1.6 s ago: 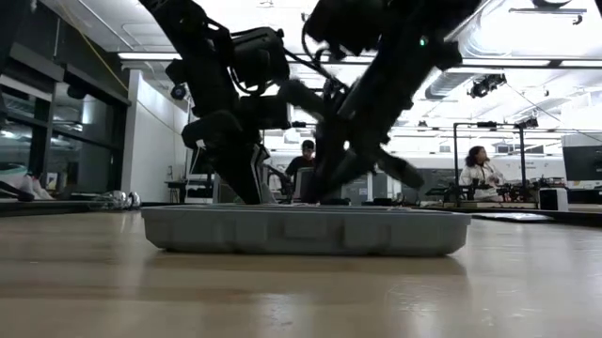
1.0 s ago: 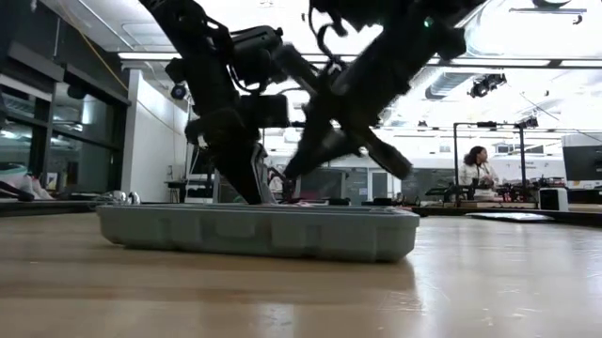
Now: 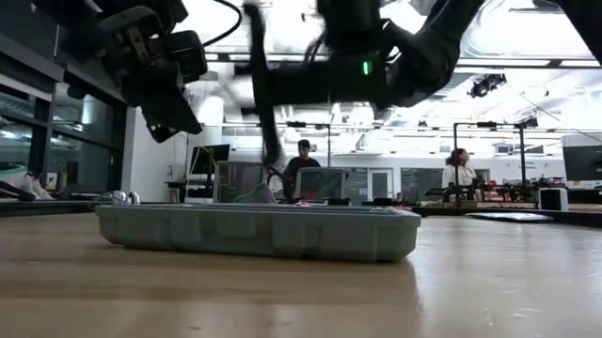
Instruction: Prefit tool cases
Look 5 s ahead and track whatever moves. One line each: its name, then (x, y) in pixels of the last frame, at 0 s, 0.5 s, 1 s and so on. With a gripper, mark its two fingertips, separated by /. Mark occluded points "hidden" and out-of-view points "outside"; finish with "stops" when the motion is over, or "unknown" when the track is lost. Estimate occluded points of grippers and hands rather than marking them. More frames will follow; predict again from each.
robot's left gripper: (200, 131)/(200, 131) (198, 137)/(198, 137) (233, 140)/(233, 140) (274, 190)/(274, 190) (273, 220)/(273, 220) (272, 159)/(272, 159) (260, 130)/(260, 130) (238, 149)/(238, 149) stops
robot's right gripper: (190, 96)/(190, 96) (196, 114)/(196, 114) (336, 133)/(336, 133) (354, 141)/(354, 141) (343, 196)/(343, 196) (360, 144)/(360, 144) (415, 142)/(415, 142) (389, 177)/(393, 179) (374, 172)/(394, 180) (373, 172)/(395, 180) (377, 174)/(400, 181)

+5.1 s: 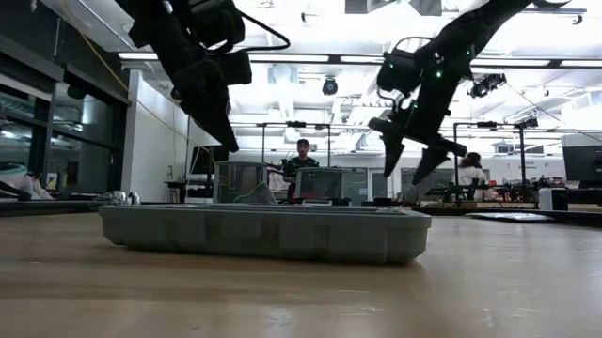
red tape measure: hidden hidden hidden hidden hidden hidden hidden hidden hidden (381, 197) (382, 184)
robot's left gripper: (236, 150)/(236, 150) (240, 148)/(240, 148) (240, 149)/(240, 149) (242, 148)/(242, 148) (242, 149)/(242, 149) (243, 148)/(243, 148) (242, 149)/(242, 149) (242, 149)/(242, 149) (239, 151)/(239, 151) (192, 171)/(192, 171) (147, 228)/(147, 228)
robot's right gripper: (386, 178)/(412, 185) (378, 172)/(402, 180) (373, 169)/(397, 180) (363, 162)/(387, 176) (358, 158)/(385, 174) (364, 171)/(390, 185) (379, 192)/(393, 193) (387, 212)/(399, 214) (391, 216)/(401, 216) (372, 190)/(384, 195) (355, 147)/(380, 163)

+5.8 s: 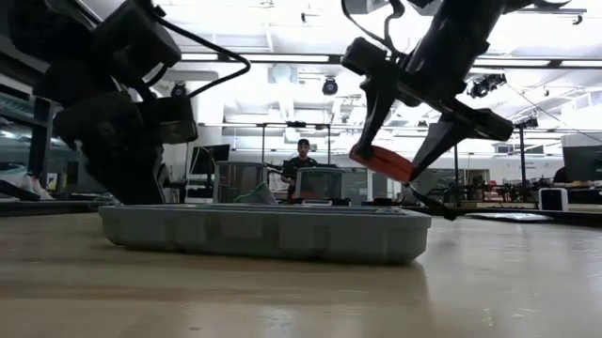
red tape measure: (383, 162) (378, 162) (368, 170) (364, 181) (365, 193) (363, 202) (361, 207) (361, 207) (365, 207) (374, 207) (384, 207)
robot's left gripper: (162, 241)/(162, 241) (160, 243)/(160, 243) (162, 242)/(162, 242) (163, 242)/(163, 242) (163, 242)/(163, 242) (163, 242)/(163, 242) (163, 242)/(163, 242) (163, 242)/(163, 242) (141, 243)/(141, 243) (129, 230)/(129, 230) (129, 233)/(129, 233)
robot's right gripper: (365, 156)/(404, 177) (371, 161)/(398, 176) (358, 151)/(374, 162) (374, 187)/(382, 192) (369, 199)/(376, 200) (366, 213)/(374, 212) (362, 214)/(376, 214) (358, 200)/(373, 202) (330, 154)/(358, 160) (317, 171)/(319, 171) (342, 194)/(342, 194)

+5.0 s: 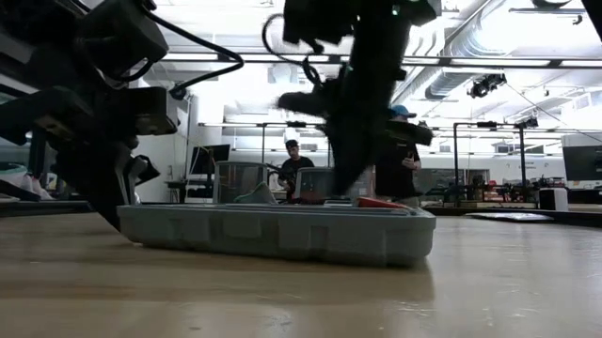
gray plastic tool case: (277, 234) (277, 234) (280, 234) (295, 232) (301, 232) (295, 233) stops
red tape measure: (384, 207) (385, 206) (391, 202) (393, 202) (394, 202) (396, 204) (400, 208) (405, 211) stops
robot's left gripper: (129, 233)/(129, 233) (116, 234)/(116, 234) (93, 238)/(93, 238) (96, 237)/(96, 237) (102, 236)/(102, 236) (103, 236)/(103, 236) (108, 235)/(108, 235) (109, 235)/(109, 235) stops
robot's right gripper: (342, 194)/(342, 194) (245, 146)/(245, 146) (296, 105)/(296, 105) (301, 137)/(301, 137) (313, 129)/(313, 129) (319, 163)/(319, 163) (316, 140)/(316, 140) (321, 146)/(321, 146) (319, 153)/(319, 154) (336, 125)/(336, 125) (305, 143)/(305, 143)

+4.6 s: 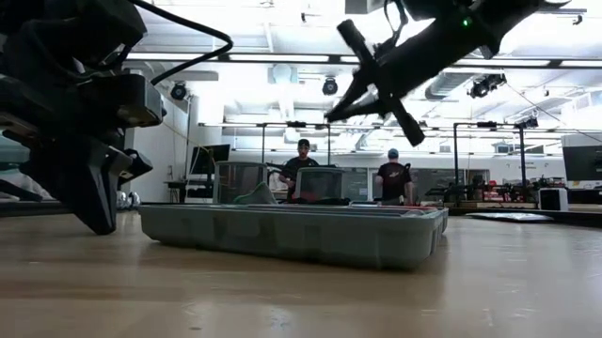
robot's right gripper: (327, 120)/(327, 120) (303, 149)/(303, 149) (355, 142)/(355, 142) (407, 187)/(407, 187) (406, 197)/(406, 197) (362, 175)/(362, 175) (271, 157)/(271, 157) (307, 139)/(307, 139) (332, 121)/(332, 121) (321, 119)/(321, 119) (314, 155)/(314, 155)

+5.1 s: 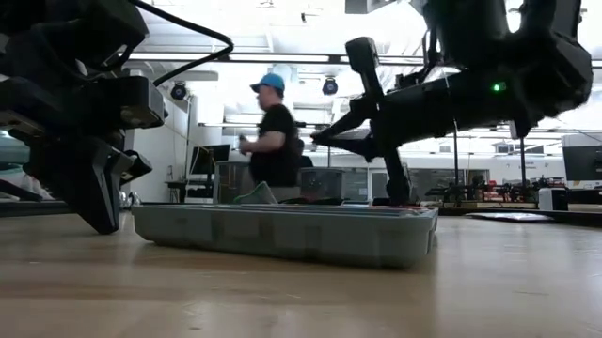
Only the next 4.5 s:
gray plastic tool case: (285, 235) (285, 235) (285, 235) (285, 235) (285, 235) (285, 235) (288, 234) (294, 234) (298, 234) (299, 234)
red tape measure: (395, 213) (395, 213) (395, 213) (395, 213) (395, 213) (395, 213) (399, 213) (407, 213) (412, 213) (413, 213)
robot's right gripper: (313, 141)/(313, 141) (354, 117)/(354, 117) (394, 166)/(394, 166) (370, 202)/(370, 202) (344, 161)/(344, 161) (269, 132)/(269, 132) (262, 164)/(262, 164) (249, 108)/(249, 108) (249, 145)/(249, 145) (241, 85)/(241, 85)

